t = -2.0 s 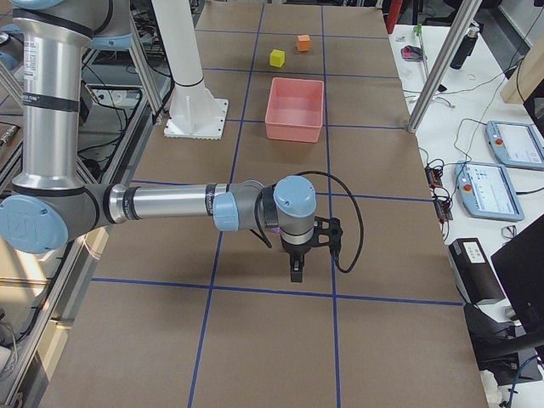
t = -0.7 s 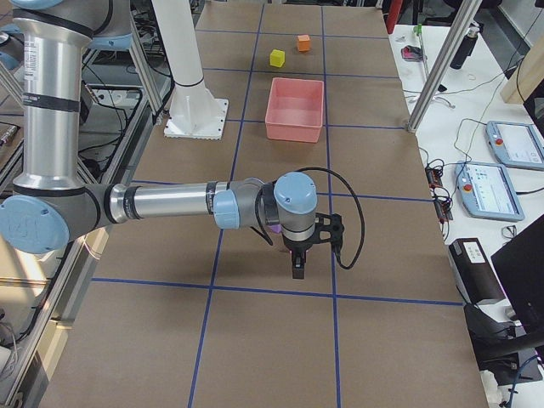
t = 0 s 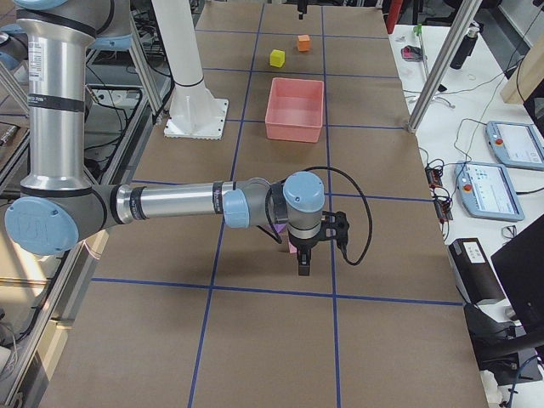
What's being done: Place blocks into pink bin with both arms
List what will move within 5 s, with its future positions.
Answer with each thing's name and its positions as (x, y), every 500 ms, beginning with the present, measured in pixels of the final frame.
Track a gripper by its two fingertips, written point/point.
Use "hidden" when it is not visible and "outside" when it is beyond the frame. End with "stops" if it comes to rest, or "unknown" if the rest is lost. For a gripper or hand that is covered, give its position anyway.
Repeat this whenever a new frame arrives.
yellow block: (277, 58) (277, 58) (277, 58) (277, 58) (277, 58) (279, 56) (286, 51) (292, 47) (295, 53) (292, 70) (289, 86)
robot's left gripper: (302, 18)/(298, 24) (292, 38)/(287, 44) (286, 46)/(281, 53) (283, 50)/(277, 57) (280, 54)/(274, 62) (276, 52)/(273, 56) (285, 39)/(283, 42) (293, 38)/(292, 42) (295, 51)/(295, 56) (291, 69)/(292, 75) (287, 80)/(288, 87)
robot's right gripper: (304, 241)/(304, 270) (304, 240)/(305, 269) (305, 240)/(305, 269) (304, 240)/(305, 269) (304, 238)/(304, 267) (306, 225)/(307, 254) (307, 190)/(312, 215) (296, 178)/(308, 198) (287, 185)/(302, 202) (283, 195)/(298, 213) (276, 202)/(289, 220)

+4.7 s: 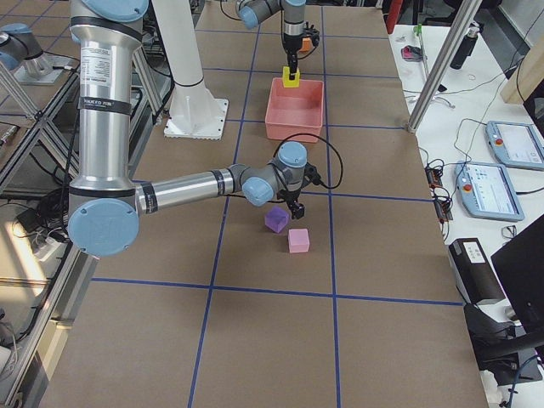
yellow block: (291, 77) (288, 92) (285, 106) (282, 117) (278, 119) stops
purple block: (276, 219) (276, 219) (276, 219) (279, 215) (287, 201) (296, 162) (306, 113) (303, 99) (297, 93) (292, 88) (287, 92)
robot's left gripper: (290, 74)/(291, 81) (286, 83)/(287, 90) (284, 88)/(285, 95) (283, 88)/(284, 99) (291, 70)/(290, 81) (304, 38)/(299, 50) (313, 20)/(309, 31) (314, 19)/(312, 29) (313, 26)/(314, 35) (312, 27)/(313, 35) (309, 29)/(311, 38)
robot's right gripper: (280, 199)/(294, 217) (273, 204)/(286, 222) (269, 209)/(282, 227) (271, 212)/(280, 224) (281, 195)/(289, 207) (301, 145)/(305, 159) (306, 102)/(307, 114) (296, 83)/(297, 94) (288, 80)/(289, 89) (287, 82)/(288, 91) (286, 74)/(287, 89)

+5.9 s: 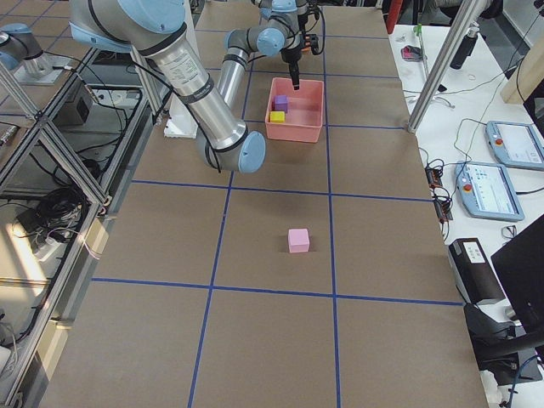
orange block: (303, 43) (304, 43) (305, 42) (311, 35) (317, 28) (320, 25) (318, 28) (318, 29) (317, 30) (316, 32) (311, 40)
pink block: (298, 241) (298, 241) (298, 241) (298, 241) (298, 241) (298, 241) (296, 241) (296, 241) (296, 241) (296, 239) (302, 224)
robot's left gripper: (302, 38)/(302, 47) (302, 40)/(303, 48) (304, 40)/(305, 45) (311, 27)/(313, 33) (317, 20)/(321, 25) (316, 25)/(320, 30) (315, 26)/(319, 32) stops
robot's right gripper: (297, 78)/(299, 93) (319, 114)/(326, 129) (326, 157)/(338, 176) (321, 203)/(334, 224) (316, 224)/(325, 247) (303, 221)/(309, 242) (299, 222)/(306, 244) (299, 223)/(305, 245) (296, 229)/(301, 251) (291, 227)/(297, 248) (294, 228)/(299, 242)

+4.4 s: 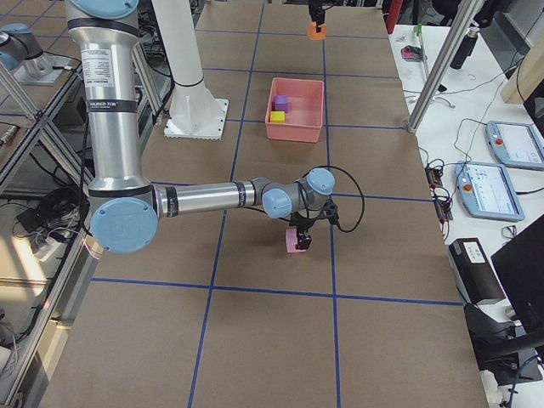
orange block: (317, 31) (312, 39) (307, 46) hidden hidden (296, 116) stops
pink block: (296, 241) (301, 226) (307, 211) (315, 168) (318, 126) (306, 104) (297, 100) (294, 112) (294, 121) stops
robot's left gripper: (313, 29)/(317, 34) (313, 29)/(317, 34) (304, 43)/(308, 48) (297, 70)/(302, 76) (298, 75)/(304, 84) (306, 54)/(310, 64) (313, 30)/(315, 41) (315, 25)/(316, 35) (318, 16)/(319, 26) outside/(321, 4) outside
robot's right gripper: (292, 227)/(298, 248) (293, 229)/(298, 244) (304, 205)/(309, 219) (317, 162)/(322, 176) (317, 118)/(319, 132) (305, 97)/(306, 109) (294, 95)/(294, 106) (294, 92)/(292, 106) (302, 83)/(300, 101) (312, 104)/(310, 122) (308, 172)/(313, 194)

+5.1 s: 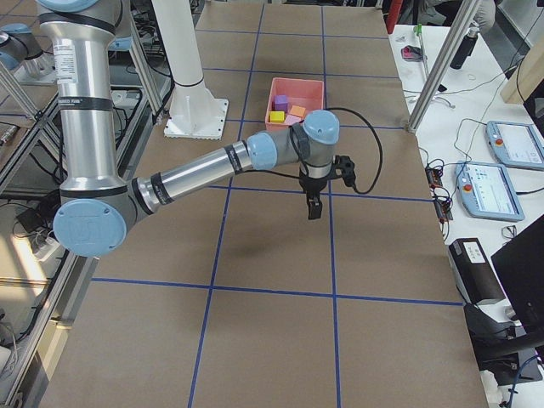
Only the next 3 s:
robot's right gripper: (307, 187)/(312, 211) (312, 223)/(316, 250) (310, 236)/(313, 264) (306, 239)/(308, 268) (296, 249)/(295, 279) stops

